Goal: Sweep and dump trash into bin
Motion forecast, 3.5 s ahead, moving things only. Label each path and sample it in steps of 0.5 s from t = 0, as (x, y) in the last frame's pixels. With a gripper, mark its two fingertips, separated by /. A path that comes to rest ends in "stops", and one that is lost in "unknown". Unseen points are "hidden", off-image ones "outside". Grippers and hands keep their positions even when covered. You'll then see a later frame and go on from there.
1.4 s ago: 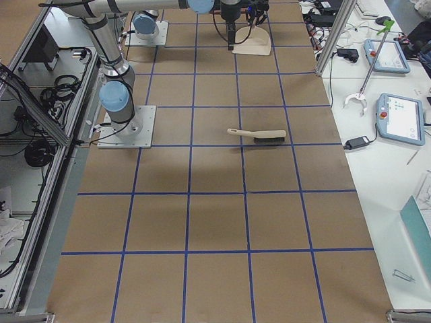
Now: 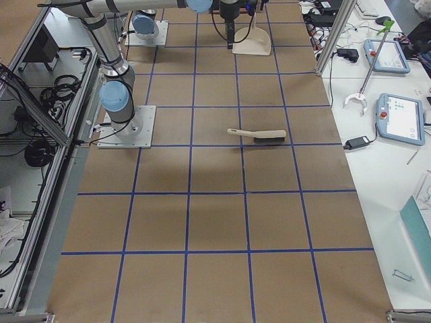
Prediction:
robot's left gripper: (261, 11)/(248, 10) outside outside outside outside stops

